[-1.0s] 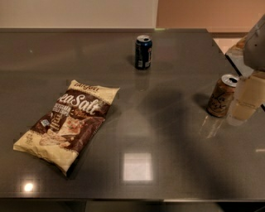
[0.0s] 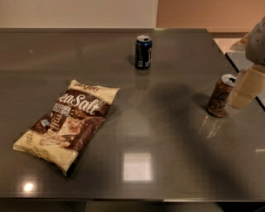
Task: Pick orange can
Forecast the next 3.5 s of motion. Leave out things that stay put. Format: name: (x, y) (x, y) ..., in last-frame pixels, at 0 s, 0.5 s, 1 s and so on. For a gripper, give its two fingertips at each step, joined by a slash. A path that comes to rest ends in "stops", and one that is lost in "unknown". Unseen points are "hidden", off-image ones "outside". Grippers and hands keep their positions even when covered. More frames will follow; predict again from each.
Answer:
orange LaCroix can: (222, 96) (222, 96) (223, 96) (223, 96) (223, 96) (223, 93) (226, 85) (228, 65)
robot gripper: (230, 111)/(231, 48) (229, 104)/(234, 48) (231, 102)/(238, 52) (230, 103)/(237, 59) (224, 104)/(229, 69) (223, 97)/(227, 72) (225, 86)/(230, 65) (228, 66)/(234, 42)

